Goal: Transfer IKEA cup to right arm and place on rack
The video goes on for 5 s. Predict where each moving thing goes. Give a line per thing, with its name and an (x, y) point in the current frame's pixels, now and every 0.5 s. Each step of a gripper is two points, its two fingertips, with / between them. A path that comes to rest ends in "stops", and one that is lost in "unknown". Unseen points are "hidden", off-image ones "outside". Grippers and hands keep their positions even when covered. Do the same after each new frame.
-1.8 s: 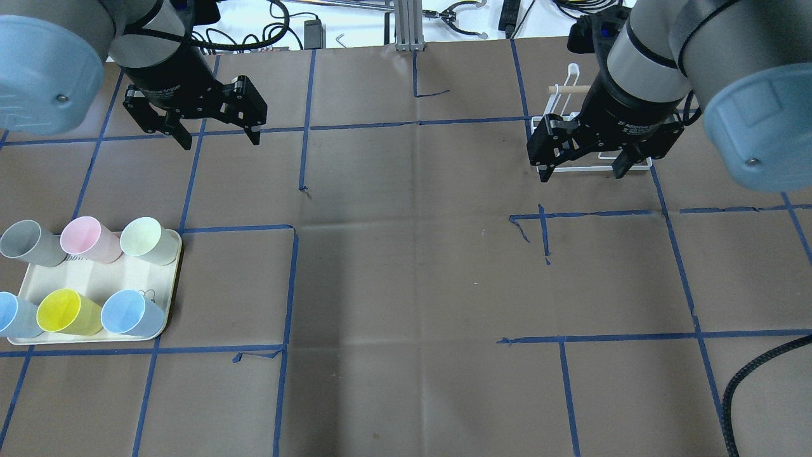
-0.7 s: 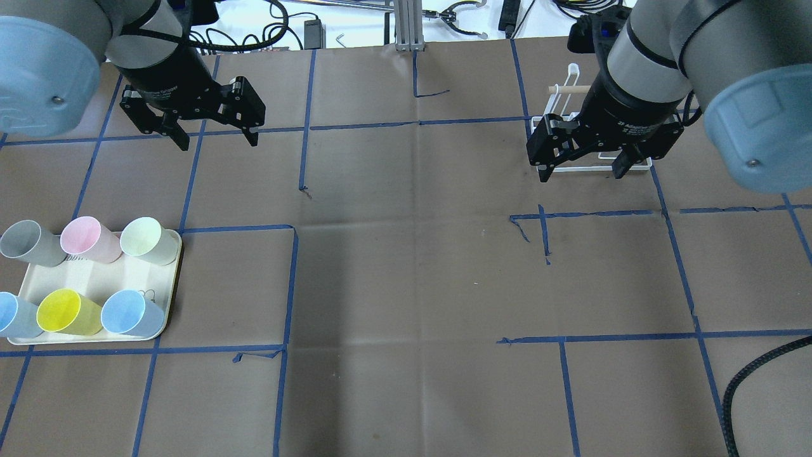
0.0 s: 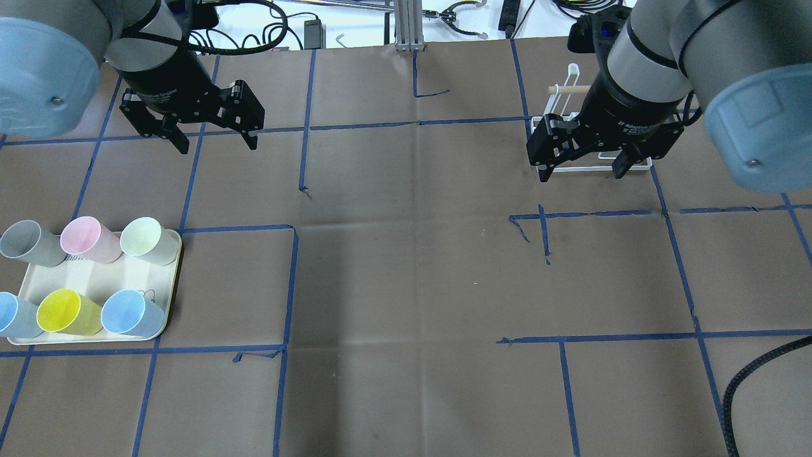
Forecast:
pale greenish-white cup: (150, 241) (150, 241) (150, 241) (150, 241) (150, 241) (150, 241) (150, 241) (150, 241) (150, 242) (145, 244) (133, 231)
robot's left gripper: (189, 149)/(251, 145) (164, 147)/(226, 140) (87, 155)/(147, 146) (67, 181)/(123, 173) (98, 204)/(149, 197) (127, 235)/(175, 229) (135, 245)/(181, 240) (134, 245)/(180, 242) (141, 245)/(178, 243) (161, 243)/(162, 243) (147, 228)/(148, 228)
robot's right gripper: (543, 176)/(610, 174) (543, 175)/(610, 173) (543, 176)/(610, 174) (543, 177)/(610, 175) (533, 159)/(599, 161) (516, 127)/(576, 146) (491, 117)/(542, 152) (460, 97)/(492, 149) (457, 72)/(477, 133) (458, 57)/(477, 119) (455, 66)/(473, 127)

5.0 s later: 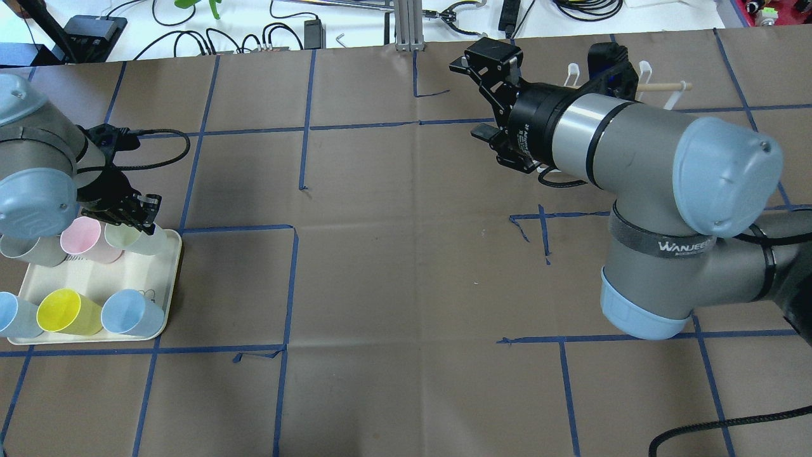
pale greenish-white cup: (133, 234) (128, 197) (122, 160) (173, 99) (231, 47) (276, 49) (318, 70) (347, 96) (377, 122) (385, 129) (386, 129)
robot's left gripper: (148, 229)/(150, 229) (116, 191)/(117, 191) (121, 150)/(122, 150) (180, 92)/(181, 92) (229, 37)/(230, 37) (278, 57)/(279, 57) (325, 97)/(325, 98) (354, 137)/(354, 138) (377, 150)/(378, 152) stops
robot's right gripper: (456, 65)/(474, 126) (454, 80)/(468, 141) (466, 91)/(471, 151) (464, 101)/(467, 161) (455, 125)/(465, 179) (451, 128)/(464, 180) (447, 132)/(455, 187) (440, 134)/(447, 190) (421, 128)/(432, 184) (413, 120)/(424, 176) (407, 108)/(417, 166)

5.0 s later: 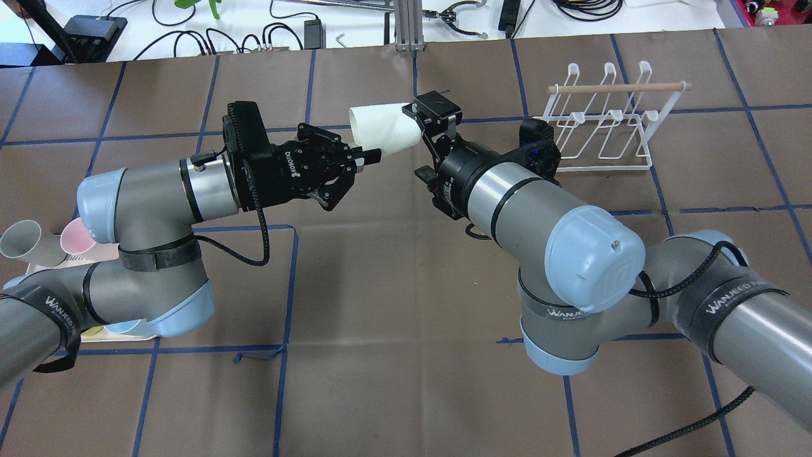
pale greenish-white cup: (386, 129) (386, 129) (386, 129) (386, 129) (385, 130) (385, 130) (384, 131) (384, 132) (393, 126) (416, 111) (479, 77)
robot's left gripper: (380, 152)/(381, 153) (381, 153)/(381, 154) (381, 153)/(382, 154) (381, 153)/(381, 154) (381, 153)/(381, 154) (381, 152)/(381, 154) (380, 151)/(381, 153) (373, 139)/(385, 162) (339, 120)/(363, 164) (274, 99)/(305, 135) (204, 69)/(248, 86)
robot's right gripper: (408, 108)/(418, 166) (399, 104)/(408, 161) (389, 99)/(399, 157) (388, 98)/(397, 155) (387, 100)/(396, 153) (386, 104)/(394, 147) (385, 106)/(393, 148) (385, 106)/(393, 148) (386, 104)/(393, 146) (414, 88)/(419, 130) (476, 51)/(487, 91)

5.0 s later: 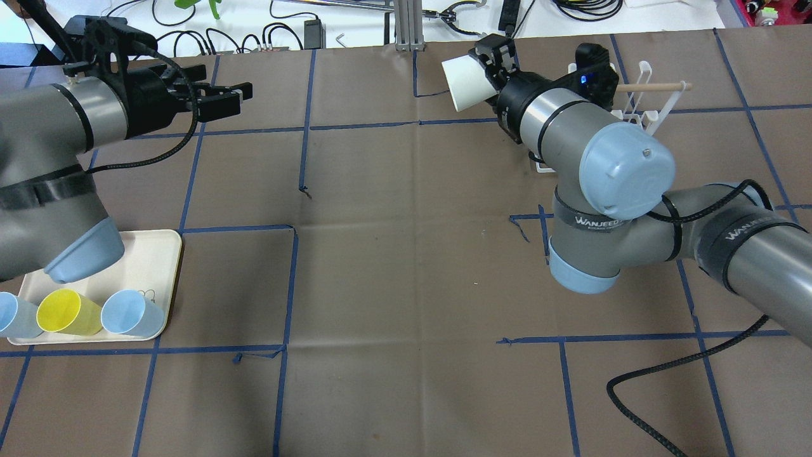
pale greenish-white cup: (475, 79) (534, 52) (575, 30) (583, 29) (579, 43) (572, 64) (569, 79) (568, 85) (568, 85) (568, 85) hidden
robot's left gripper: (209, 72)/(252, 89) (173, 70)/(222, 76) (181, 113)/(236, 112) (184, 131)/(245, 128) (183, 142)/(246, 138) (137, 179)/(203, 173) (75, 247)/(139, 242) (49, 278)/(108, 277) (76, 284)/(130, 284) (104, 293)/(152, 294) (121, 309)/(168, 310)
robot's right gripper: (470, 55)/(480, 95) (534, 19)/(559, 47) (569, 3)/(607, 12) (579, 1)/outside (568, 18)/(605, 15) (562, 35)/(598, 32) (557, 49)/(595, 46) (554, 46)/(603, 42) (560, 22)/(614, 17) (529, 17)/(588, 20) (499, 35)/(540, 76)

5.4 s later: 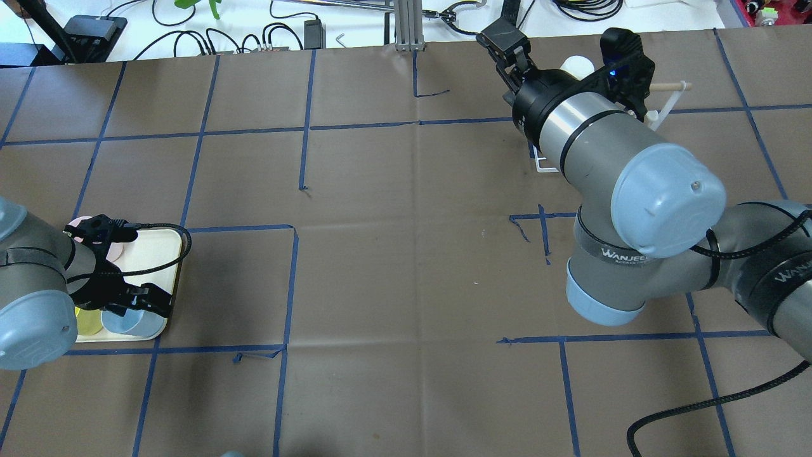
light blue cup: (133, 314) (132, 312) (124, 303) (104, 286) (95, 208) (100, 127) (162, 79) (239, 45) (318, 34) (344, 52) (359, 70)
robot's left gripper: (124, 309)/(168, 310) (135, 308)/(158, 308) (137, 299)/(138, 299) (91, 260)/(92, 260) (52, 187)/(53, 187) (108, 117)/(109, 117) (182, 56)/(183, 56) (260, 31)/(261, 31) (321, 40)/(321, 41) (346, 78)/(347, 78) (355, 91)/(356, 92)
robot's right gripper: (486, 36)/(509, 90) (485, 24)/(493, 88) (488, 22)/(494, 85) (488, 23)/(494, 86) (486, 27)/(492, 89) (484, 31)/(490, 92) (484, 30)/(491, 92) (484, 31)/(490, 92) (476, 37)/(472, 101) (448, 54)/(444, 118) (435, 64)/(433, 127)

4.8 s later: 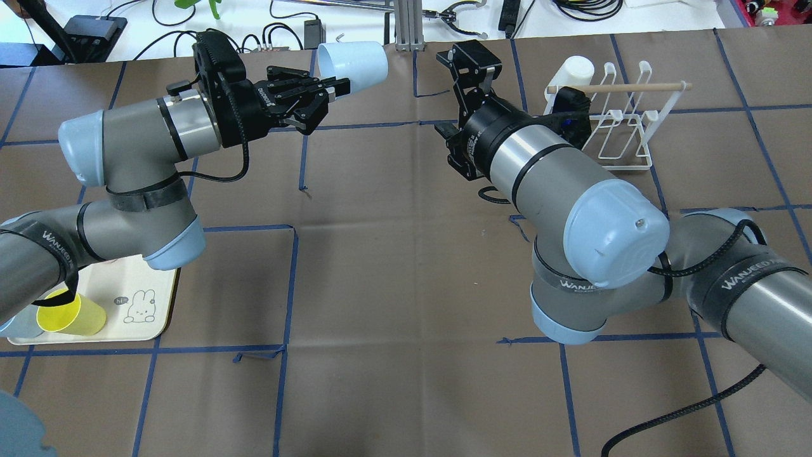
light blue cup: (353, 66) (372, 76) stops
robot's left gripper: (351, 88)/(352, 89) (367, 96)/(368, 96) (371, 97)/(371, 97) (371, 96)/(371, 97) (371, 96)/(371, 97) (371, 96)/(371, 97) (371, 96)/(371, 97) (371, 96)/(371, 97) (371, 96)/(371, 97) (370, 95)/(371, 96) (367, 88)/(373, 95)
robot's right gripper: (440, 60)/(437, 124) (420, 73)/(418, 134) (408, 69)/(407, 130) (402, 55)/(401, 116) (396, 44)/(396, 104) (385, 50)/(387, 110) (384, 49)/(386, 108) (383, 47)/(385, 107) (382, 50)/(384, 103) (381, 53)/(382, 96) (382, 52)/(383, 95)

